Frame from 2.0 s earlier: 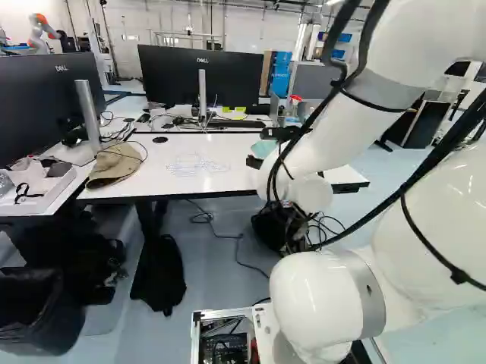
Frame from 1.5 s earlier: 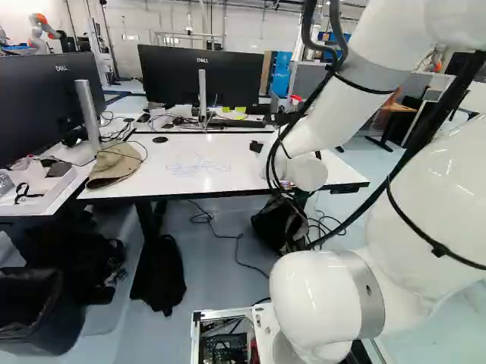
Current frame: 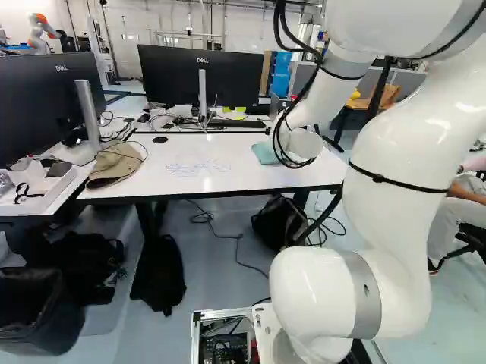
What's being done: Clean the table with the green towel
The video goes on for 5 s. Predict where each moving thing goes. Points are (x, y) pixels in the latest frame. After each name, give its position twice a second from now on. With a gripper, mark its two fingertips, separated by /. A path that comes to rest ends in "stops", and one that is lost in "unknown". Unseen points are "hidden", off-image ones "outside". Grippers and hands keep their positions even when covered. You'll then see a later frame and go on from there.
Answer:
green towel: (269, 152) (269, 152) (269, 152) (269, 152) (270, 152) (271, 152) (271, 151) (269, 145) (260, 140) (251, 141) (241, 144)
robot's right gripper: (271, 131)/(299, 133) (271, 135)/(298, 138) (267, 139)/(292, 142) (264, 148)/(288, 150) (264, 153)/(288, 155) (272, 154)/(278, 155) (274, 150)/(278, 151) (271, 144)/(275, 145) (263, 139)/(267, 139) (254, 141)/(258, 141) (245, 143)/(250, 143)

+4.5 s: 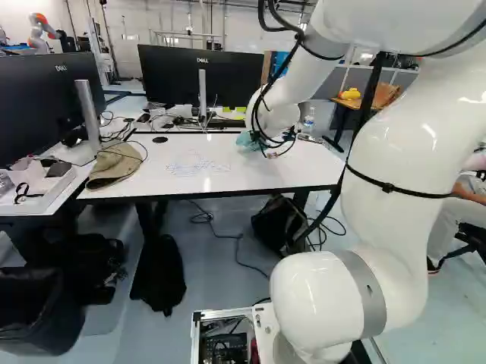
green towel: (251, 141) (241, 144) (231, 147) (221, 149) (221, 154) (222, 160) (224, 166) (224, 168) (224, 167) (224, 164) (223, 159)
robot's right gripper: (254, 141)/(258, 141) (245, 143)/(250, 143) (234, 145)/(239, 145) (225, 146)/(230, 146) (223, 152)/(228, 152) (225, 160)/(230, 159) (226, 167)/(231, 166) (227, 168)/(232, 167) (227, 172)/(231, 171) (226, 169)/(231, 168) (226, 162)/(230, 162)

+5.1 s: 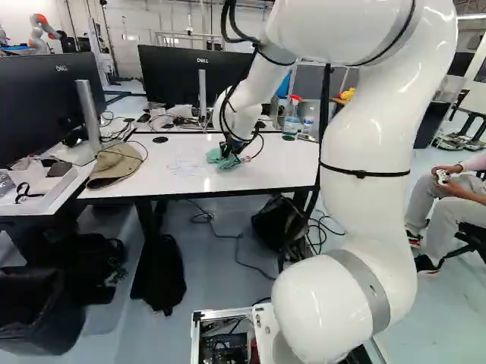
green towel: (223, 158) (220, 155) (213, 151) (205, 150) (195, 150) (184, 152) (175, 154) (169, 159) (166, 165) (168, 169) (176, 171)
robot's right gripper: (225, 161)/(230, 161) (222, 156)/(226, 156) (216, 152)/(220, 151) (206, 151)/(210, 151) (196, 151)/(200, 150) (185, 152)/(190, 151) (177, 155)/(181, 154) (171, 160)/(175, 159) (168, 166)/(173, 165) (170, 172)/(175, 170) (181, 175)/(186, 173)

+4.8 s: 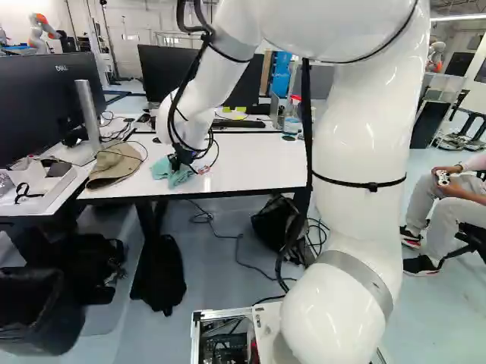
green towel: (172, 171) (183, 171) (196, 170) (208, 167) (219, 163) (222, 158) (220, 154) (213, 153) (205, 154) (196, 155) (187, 158)
robot's right gripper: (176, 174)/(181, 172) (188, 175)/(194, 173) (201, 174)/(206, 173) (213, 171)/(218, 170) (224, 167)/(228, 167) (228, 162)/(232, 161) (224, 157)/(228, 156) (217, 153)/(221, 153) (207, 153)/(211, 153) (197, 155)/(201, 155) (188, 160)/(193, 159)

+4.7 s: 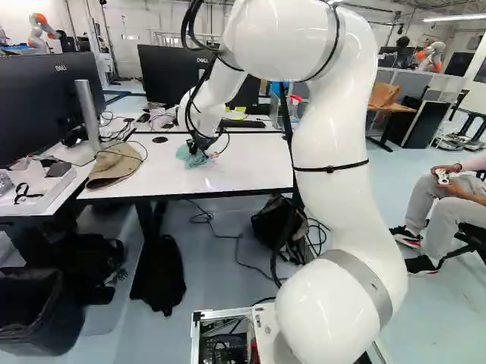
green towel: (193, 155) (184, 160) (176, 165) (174, 171) (175, 175) (186, 174) (198, 173) (211, 170) (222, 165) (226, 162) (229, 160)
robot's right gripper: (194, 157)/(198, 156) (185, 162)/(189, 160) (177, 167)/(182, 166) (173, 174)/(178, 172) (179, 178)/(184, 177) (192, 178)/(197, 177) (204, 178)/(209, 176) (216, 175)/(221, 174) (226, 170)/(230, 169) (226, 166)/(231, 165) (230, 159)/(235, 158)

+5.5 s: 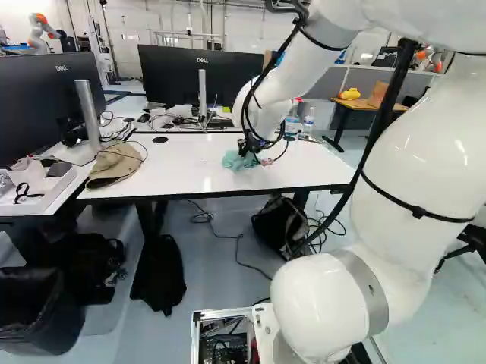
green towel: (240, 160) (244, 160) (243, 157) (234, 148) (225, 144) (217, 143) (215, 149) (214, 155) (214, 158) (210, 159) (206, 159)
robot's right gripper: (242, 159)/(247, 158) (246, 159)/(251, 158) (245, 155)/(250, 155) (237, 144)/(241, 144) (225, 142)/(230, 142) (217, 141)/(221, 141) (217, 148)/(221, 147) (217, 155)/(221, 154) (217, 159)/(221, 158) (213, 161)/(217, 161) (202, 161)/(207, 160)

